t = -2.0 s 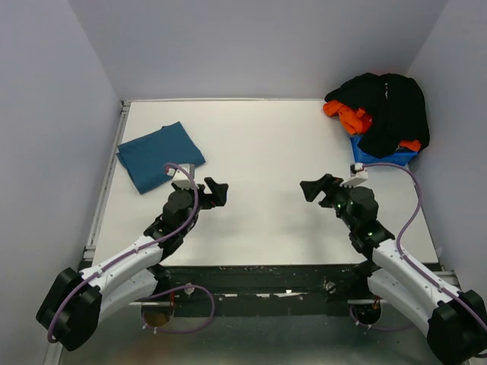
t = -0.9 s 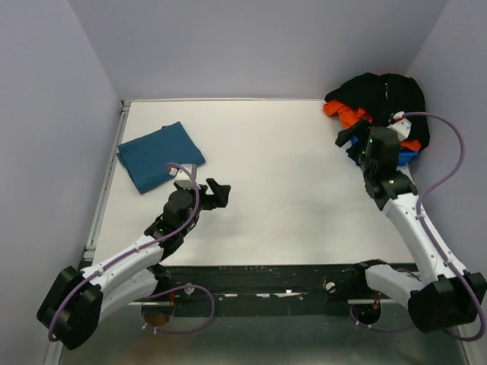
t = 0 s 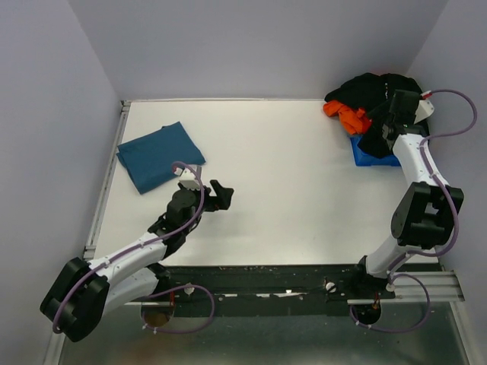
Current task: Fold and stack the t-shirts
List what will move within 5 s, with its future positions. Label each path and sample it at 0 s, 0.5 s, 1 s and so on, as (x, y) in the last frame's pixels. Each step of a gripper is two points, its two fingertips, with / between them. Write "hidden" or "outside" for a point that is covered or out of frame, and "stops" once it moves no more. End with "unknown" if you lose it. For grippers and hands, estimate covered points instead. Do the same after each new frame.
black t-shirt with floral print: (387, 110) (386, 110) (386, 110) (385, 110) (376, 111) (330, 135) (295, 194) (297, 193) (298, 192) (297, 191) (284, 188)
robot's left gripper: (212, 188)/(232, 189) (219, 188)/(238, 189) (224, 186)/(243, 187) (227, 183)/(246, 185) (231, 183)/(249, 185) (230, 182)/(247, 185) (231, 184)/(248, 188) (243, 185)/(259, 187) (249, 171)/(266, 168) (253, 179)/(253, 179) (225, 148)/(225, 148)
robot's right gripper: (374, 117)/(386, 135) (390, 120)/(401, 136) (386, 123)/(393, 133) (397, 121)/(397, 121) (385, 89)/(385, 89) (325, 97)/(325, 97) (281, 165)/(291, 163) (307, 171)/(317, 173) (317, 173)/(327, 176) (323, 177)/(332, 181) (330, 175)/(347, 184)

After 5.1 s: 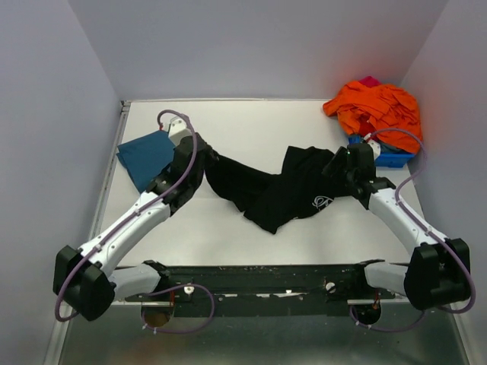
black t-shirt with floral print: (280, 187) (274, 188) (268, 184) (254, 178) (247, 179) (250, 181) (251, 181) (250, 182) (251, 188) (260, 195) (260, 195)
robot's left gripper: (210, 146)/(210, 146) (199, 158)/(199, 158) (196, 149)/(196, 149) (169, 116)/(169, 116) (184, 147)/(184, 147) (181, 151)/(181, 151) (172, 146)/(172, 146) (170, 143)/(170, 143) (166, 146)/(166, 146) (173, 149)/(173, 149) (172, 148)/(172, 148)
robot's right gripper: (327, 169)/(343, 178) (316, 174)/(325, 179) (331, 162)/(331, 162) (370, 150)/(370, 150) (306, 168)/(321, 174) (273, 142)/(289, 145) (289, 165)/(290, 165) (308, 157)/(308, 157) (326, 198)/(326, 198) (291, 187)/(305, 189) (268, 175)/(282, 174)

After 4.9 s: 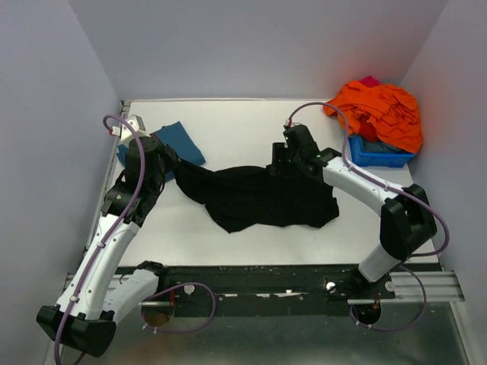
black t-shirt with floral print: (260, 195) (260, 195) (263, 197) (263, 198) (263, 198) (263, 161) (274, 145) (261, 167) (270, 176) (274, 178) (275, 178)
robot's left gripper: (172, 149)/(172, 149) (171, 148)/(171, 148) (173, 149)/(173, 149) (174, 149)/(174, 149) (175, 149)/(175, 149) (164, 94)/(164, 94) (148, 87)/(148, 87) (196, 59)/(196, 59) (198, 108)/(213, 98) (178, 153)/(193, 143) (161, 155)/(174, 144)
robot's right gripper: (271, 171)/(286, 170) (259, 191)/(259, 191) (260, 183)/(275, 178) (263, 178)/(272, 175) (272, 171)/(272, 171) (350, 95)/(350, 95) (438, 99)/(438, 99) (398, 108)/(398, 108) (368, 130)/(368, 130) (387, 145)/(387, 145) (392, 145)/(392, 145)

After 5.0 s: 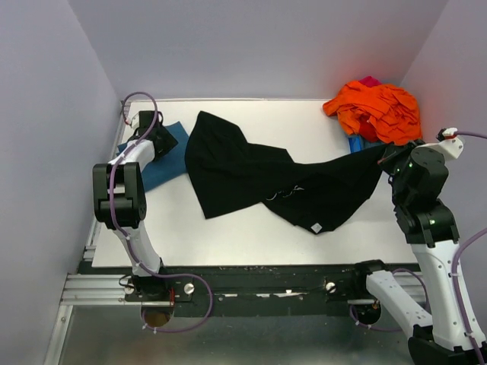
black t-shirt with floral print: (275, 178) (274, 178) (273, 178) (271, 179) (271, 179) (271, 179) (271, 179) (274, 178) (282, 173) (280, 140) (269, 130)
folded blue t-shirt: (159, 157) (150, 157) (144, 158) stops
robot's left gripper: (161, 156)/(173, 145) (138, 162)/(148, 149) (159, 146)/(172, 134) (174, 184)/(185, 171) (195, 207)/(205, 199) (199, 209)/(208, 201) (205, 211)/(210, 207) (208, 211)/(208, 211) (188, 154)/(188, 154) (137, 81)/(137, 81) (120, 62)/(120, 62)
robot's right gripper: (392, 145)/(392, 145) (389, 145)/(389, 145) (376, 146)/(376, 146) (367, 152)/(367, 152) (364, 155)/(364, 155) (365, 154)/(365, 154) (365, 154)/(365, 154) (365, 154)/(365, 154) (354, 138)/(354, 138) (402, 56)/(402, 56) (436, 73)/(436, 73)

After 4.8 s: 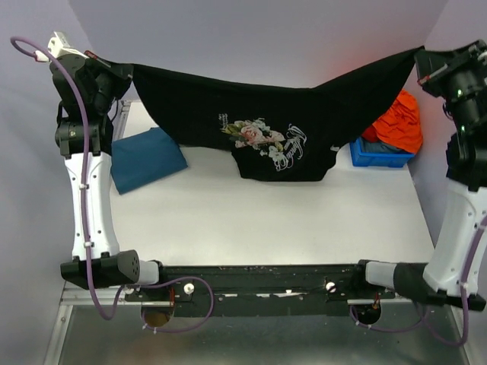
black t-shirt with floral print: (272, 119) (263, 146) (258, 103) (260, 76) (272, 115) (268, 161) stops
robot's left gripper: (128, 64)/(128, 64) (83, 45)/(83, 45) (148, 80)/(148, 80) outside (173, 124)/(173, 124) (168, 179)/(168, 179) (173, 163)/(173, 163) (174, 144)/(174, 144) (175, 145)/(175, 145) (172, 145)/(180, 133) (181, 172)/(188, 161)
robot's right gripper: (419, 51)/(419, 51) outside (371, 50)/(371, 50) outside (380, 130)/(380, 130) (375, 186)/(375, 186) (372, 177)/(372, 177) (365, 154)/(365, 154) (360, 152)/(360, 152) (356, 154)/(366, 167) (356, 196)/(356, 196)

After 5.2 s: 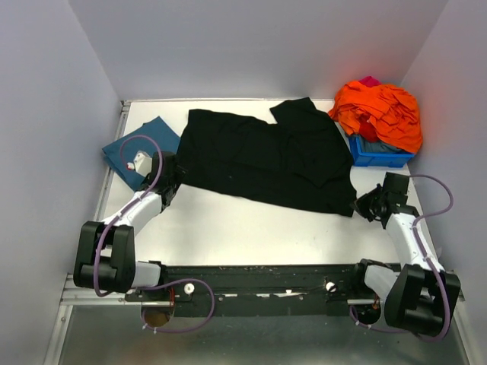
robot's left gripper: (176, 180)/(182, 169) (172, 180)/(178, 170) (172, 177)/(177, 169) (171, 179)/(173, 173) (173, 175)/(173, 175) (170, 170)/(170, 170) (168, 168)/(168, 168) stops
robot's right gripper: (352, 205)/(352, 205) (356, 207)/(356, 207) (360, 196)/(360, 196) (344, 200)/(348, 207) (337, 206)/(341, 212) (337, 213)/(341, 220) (346, 209)/(349, 213) (352, 198)/(358, 206) (352, 201)/(358, 208) (342, 214)/(347, 220) (343, 209)/(346, 213)

